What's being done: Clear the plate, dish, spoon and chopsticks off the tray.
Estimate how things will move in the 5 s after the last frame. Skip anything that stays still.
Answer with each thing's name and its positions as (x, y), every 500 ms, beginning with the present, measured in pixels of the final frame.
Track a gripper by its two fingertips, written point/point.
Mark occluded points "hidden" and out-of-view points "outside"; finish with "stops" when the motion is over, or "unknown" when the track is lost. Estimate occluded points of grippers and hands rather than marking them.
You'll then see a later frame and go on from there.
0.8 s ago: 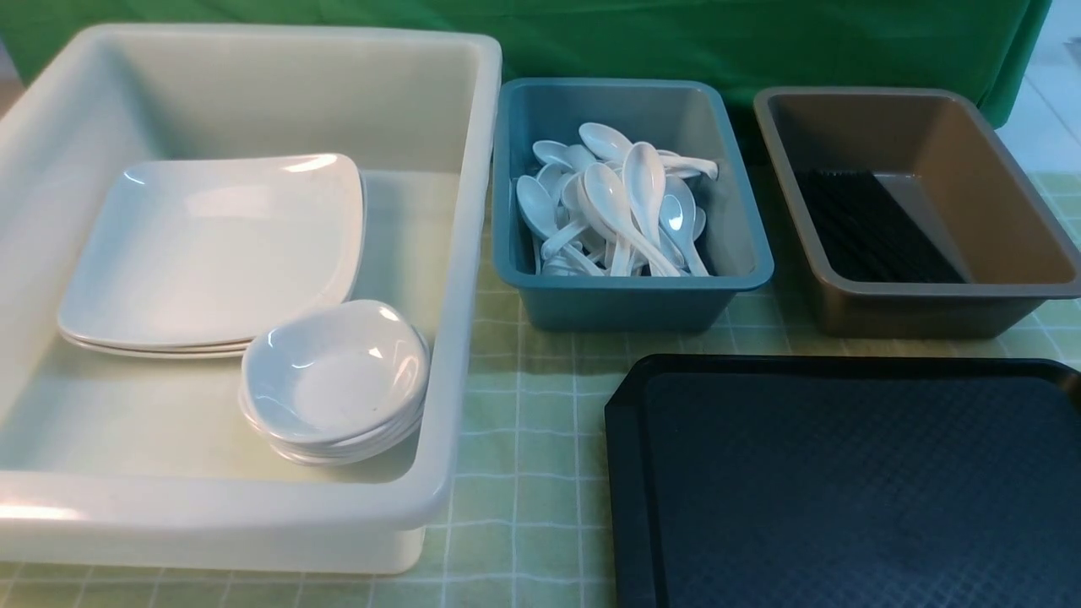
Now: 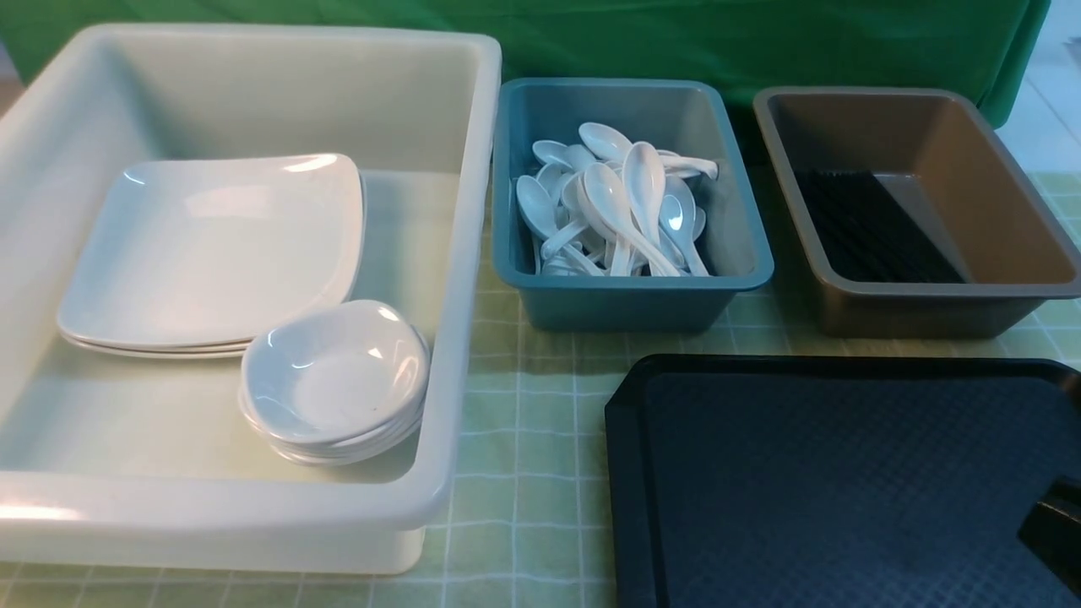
robot's left gripper: outside (3, 82)/(4, 81) (4, 80)/(4, 80) outside outside outside (37, 352)/(37, 352) outside outside (4, 521)/(4, 521) (43, 545)/(44, 545)
robot's right gripper: (1066, 498)/(1074, 487) outside outside outside outside outside stops

